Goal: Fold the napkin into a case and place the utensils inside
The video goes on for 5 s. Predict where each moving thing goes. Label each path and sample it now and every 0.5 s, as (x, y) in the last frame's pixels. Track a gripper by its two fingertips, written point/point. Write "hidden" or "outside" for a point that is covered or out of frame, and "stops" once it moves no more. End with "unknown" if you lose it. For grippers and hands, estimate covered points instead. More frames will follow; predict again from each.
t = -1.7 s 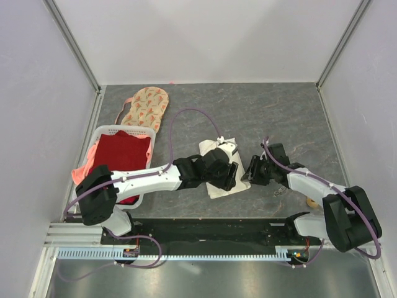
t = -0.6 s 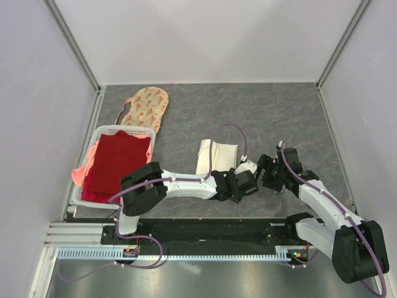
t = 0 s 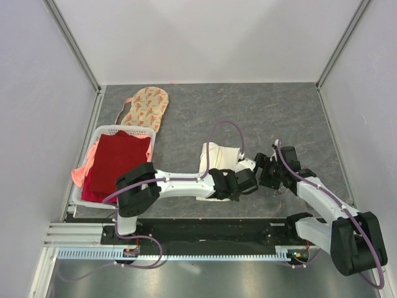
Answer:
cream cloth napkin: (220, 173) (218, 175) (218, 178) (219, 180) (221, 181) (225, 184) (226, 184) (224, 185) (222, 185) (223, 185) (225, 184)
robot's left gripper: (234, 192)/(234, 192) (231, 194)/(231, 194) (234, 193)/(234, 193) (233, 196)/(233, 196) (236, 196)/(236, 196) (230, 187)/(236, 189) (220, 167)/(220, 167) (223, 168)/(223, 168) (223, 168)/(223, 168) (222, 171)/(222, 171) (213, 173)/(213, 173)
robot's right gripper: (244, 176)/(259, 183) (236, 170)/(248, 178) (236, 168)/(244, 175) (235, 164)/(241, 169) (236, 167)/(241, 171) (239, 170)/(239, 170) (240, 170)/(240, 170) (231, 167)/(231, 167) (222, 167)/(222, 167) (226, 165)/(226, 165) (227, 167)/(227, 167)

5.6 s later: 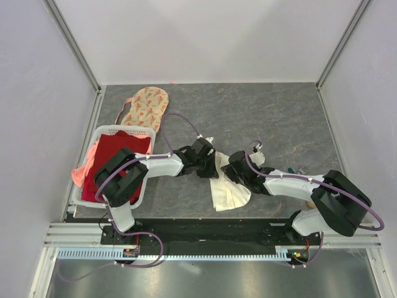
cream cloth napkin: (228, 184) (228, 183) (227, 183) (227, 182) (227, 181) (225, 180) (221, 181) (217, 182) (216, 182) (214, 181) (213, 181)
robot's left gripper: (218, 177)/(218, 177) (217, 177)/(217, 177) (208, 177)/(208, 177) (215, 176)/(215, 176) (213, 180)/(213, 180) (208, 185)/(208, 185) (196, 173)/(196, 173) (190, 166)/(190, 166) (187, 165)/(187, 165) (181, 164)/(181, 164) (177, 165)/(177, 165)
robot's right gripper: (222, 169)/(222, 169) (221, 172)/(221, 172) (224, 172)/(224, 172) (221, 172)/(221, 172) (217, 162)/(218, 164) (218, 165)/(219, 168) (215, 166)/(219, 171) (202, 165)/(208, 167) (198, 168)/(209, 168) (189, 166)/(203, 163) (186, 170)/(201, 167)

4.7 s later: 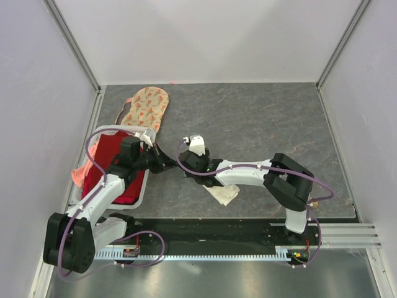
cream cloth napkin: (213, 181) (212, 181) (209, 181) (205, 184) (205, 184) (207, 184) (206, 184) (206, 184) (206, 186) (210, 188) (213, 188)
robot's left gripper: (178, 163)/(178, 163) (178, 166)/(178, 166) (181, 161)/(181, 161) (196, 157)/(196, 157) (204, 164)/(204, 164) (195, 171)/(195, 171) (192, 173)/(192, 173) (191, 172)/(191, 172) (193, 166)/(193, 166) (191, 158)/(192, 158) (185, 166)/(189, 166)
robot's right gripper: (188, 167)/(202, 164) (184, 169)/(200, 167) (189, 177)/(203, 176) (190, 178)/(198, 178) (190, 178)/(198, 177) (196, 173)/(205, 173) (211, 181)/(214, 181) (218, 191)/(221, 191) (218, 193)/(221, 193) (227, 197)/(229, 197) (216, 183)/(221, 183)

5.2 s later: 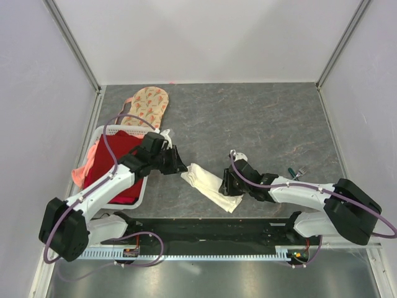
robot's left gripper: (185, 170)/(187, 169) (183, 174)/(184, 174) (177, 178)/(178, 178) (176, 180)/(177, 180) (176, 181)/(177, 180) (185, 180)/(187, 180) (189, 174)/(194, 173) (191, 173)/(194, 173) (189, 175)/(193, 175) (191, 174)/(191, 174) (188, 180)/(188, 180)
robot's right gripper: (219, 190)/(224, 190) (193, 174)/(204, 171) (189, 176)/(197, 172) (187, 177)/(194, 174) (192, 172)/(192, 172) (196, 172)/(196, 172) (199, 172)/(199, 172) (198, 172)/(198, 172) (199, 173)/(199, 173) (198, 174)/(198, 174) (189, 182)/(189, 182)

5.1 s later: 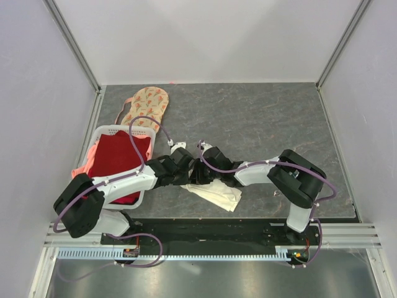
robot's right gripper: (189, 182)/(190, 182) (192, 178)/(197, 177) (190, 183)/(190, 183) (192, 181)/(195, 181) (192, 181)/(192, 181) (190, 182)/(192, 181) (191, 180)/(191, 180) (186, 181)/(187, 181) (189, 181)/(190, 181) (185, 186)/(185, 186) (188, 186)/(189, 186)

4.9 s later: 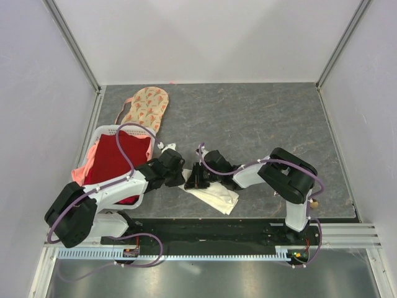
robot's right gripper: (185, 187)/(185, 187) (192, 182)/(193, 182) (187, 181)/(188, 181) (186, 179)/(187, 179) (190, 179)/(190, 179) (189, 179)/(191, 178) (187, 178)/(190, 178) (182, 181)/(183, 181) (186, 179)/(191, 179) (192, 179)/(196, 179) (187, 179)/(188, 179)

